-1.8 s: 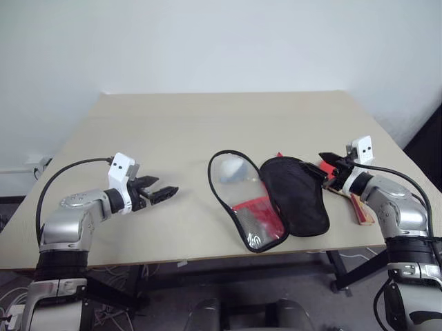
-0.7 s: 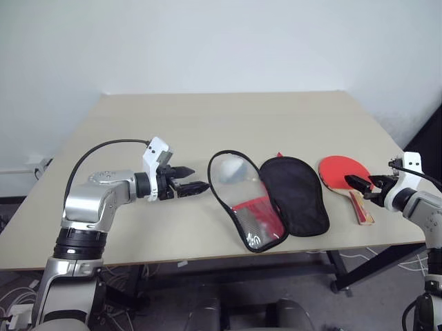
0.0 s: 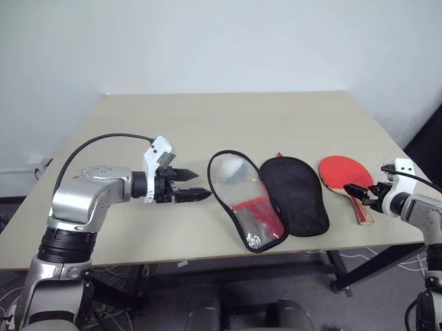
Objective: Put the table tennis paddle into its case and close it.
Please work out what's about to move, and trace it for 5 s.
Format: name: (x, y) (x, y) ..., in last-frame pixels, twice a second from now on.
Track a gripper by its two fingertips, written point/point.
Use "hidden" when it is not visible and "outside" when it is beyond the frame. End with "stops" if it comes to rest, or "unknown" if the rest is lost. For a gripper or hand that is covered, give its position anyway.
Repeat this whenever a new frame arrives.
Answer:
red table tennis paddle: (347, 183) (348, 183) (344, 183) (351, 177) (337, 159) (311, 161) (296, 178) (291, 187) stops
left gripper: (199, 175)/(212, 193) (202, 177)/(214, 197) (215, 178)/(223, 204) (226, 181)/(234, 206) (229, 183)/(238, 206) (228, 183)/(237, 205) (228, 182)/(238, 204) (228, 181)/(238, 203) (223, 178)/(233, 199) (205, 183)/(212, 196) (229, 186)/(232, 193)
right gripper: (367, 187)/(343, 186) (359, 198)/(343, 199) (352, 199)/(348, 201) (358, 192)/(354, 194) (344, 178)/(339, 180) (318, 180)/(314, 182) (305, 195)/(301, 197) (304, 201)/(293, 203) (325, 163)/(303, 163) (338, 130)/(316, 129) (343, 123)/(322, 119)

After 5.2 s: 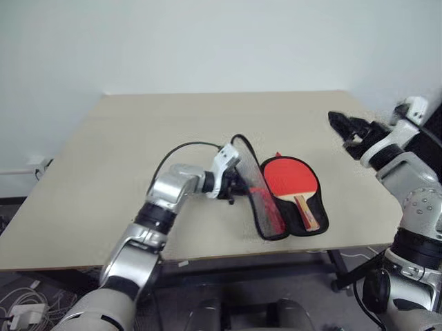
red table tennis paddle: (291, 187) (291, 187) (291, 187) (291, 187) (292, 188) (294, 188) (294, 188) (291, 189) (285, 193) (274, 210) (282, 224)
red and black paddle case: (280, 192) (289, 193) (295, 194) (295, 194) (295, 194) (296, 194) (296, 194) (294, 196) (287, 201) (275, 219) (285, 234)
white and blue plush zipper charm: hidden hidden (233, 170) (233, 170) (233, 170) (233, 170) (233, 170) (233, 170) (231, 168) (232, 174) (233, 185)
left gripper: (251, 185)/(253, 191) (273, 184)/(275, 189) (286, 190)/(289, 194) (285, 199)/(290, 204) (284, 191)/(289, 195) (285, 191)/(290, 195) (279, 195)/(283, 199) (278, 194)/(280, 198) (269, 194)/(272, 200) (253, 221)/(258, 226) (263, 236)/(267, 240)
right gripper: (349, 118)/(329, 112) (361, 116)/(341, 108) (367, 117)/(346, 107) (364, 121)/(343, 112) (369, 123)/(347, 114) (366, 124)/(343, 116) (367, 126)/(344, 117) (362, 127)/(339, 119) (323, 157)/(303, 157) (318, 175)/(301, 182) (316, 177)/(298, 183)

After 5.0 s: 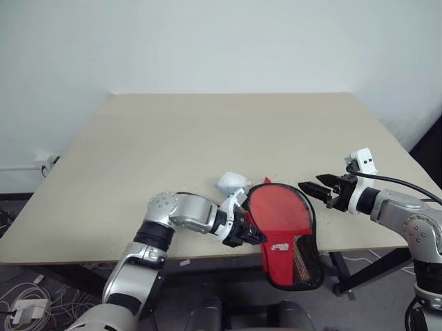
white and blue plush zipper charm: (233, 185) (233, 185) (232, 186) (228, 187) (227, 189) (227, 188) (231, 183) (239, 175) (249, 163) (263, 155) (278, 155)
left gripper: (263, 236)/(267, 240) (270, 232)/(274, 237) (245, 204)/(247, 209) (235, 169)/(237, 173) (233, 176)/(242, 183) (230, 187)/(238, 198) (234, 183)/(240, 193) (240, 173)/(246, 181) (251, 161)/(256, 169) (264, 154)/(270, 161) (278, 155)/(283, 162)
right gripper: (316, 177)/(298, 183) (315, 176)/(297, 183) (300, 178)/(283, 186) (278, 186)/(270, 191) (271, 193)/(265, 196) (271, 197)/(264, 201) (271, 199)/(265, 203) (272, 200)/(266, 205) (272, 202)/(266, 207) (273, 204)/(267, 209) (273, 206)/(267, 210)

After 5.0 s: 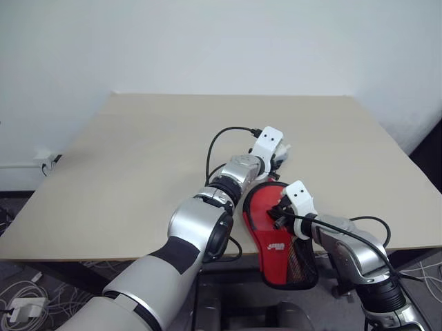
white and blue plush zipper charm: (278, 155) (291, 164) (285, 168) (274, 166) (275, 190) (272, 188) (272, 189) (269, 189) stops
left gripper: (278, 155)/(283, 162) (291, 161)/(299, 171) (288, 160)/(300, 173) (275, 151)/(289, 167) (271, 163)/(281, 180) (262, 174)/(268, 193) (273, 210)/(271, 238) (273, 212)/(279, 237) (271, 206)/(278, 226) stops
right gripper: (273, 206)/(267, 210) (273, 207)/(268, 211) (269, 209)/(263, 214) (264, 207)/(259, 213) (271, 204)/(265, 209) (281, 186)/(276, 191) (299, 166)/(294, 170) (299, 165)/(293, 168) (289, 169)/(281, 172) (279, 175)/(273, 179) (269, 180)/(264, 185)

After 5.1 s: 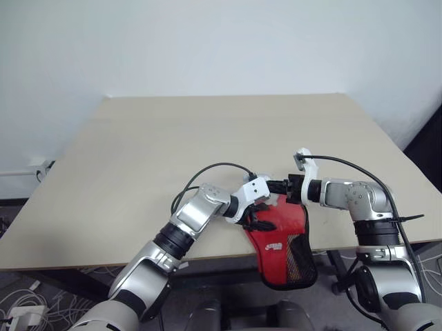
red table tennis paddle: (276, 224) (278, 224) (281, 225) (285, 227) (289, 231) (292, 234) (292, 237) stops
red and black paddle case: (278, 234) (279, 234) (282, 234) (287, 237) (290, 240) (291, 244) (291, 246) stops
white and blue plush zipper charm: (268, 188) (274, 187) (302, 182) (336, 215) (342, 246) (339, 272) (337, 283) (338, 295) (341, 312) hidden (306, 325)
left gripper: (270, 208)/(276, 228) (271, 208)/(278, 228) (275, 210)/(282, 228) (277, 212)/(285, 230) (282, 213)/(290, 231) (286, 213)/(295, 231) (290, 210)/(297, 228) (295, 214)/(298, 233) (297, 216)/(299, 236) (298, 217)/(300, 237) (289, 213)/(292, 232)
right gripper: (267, 181)/(262, 186) (278, 179)/(273, 181) (308, 174)/(303, 177) (344, 208)/(338, 211) (349, 239)/(342, 243) (345, 266)/(338, 270) (342, 278)/(335, 283) (345, 287)/(338, 296) (351, 299)/(345, 314) outside (332, 294)/(323, 299)

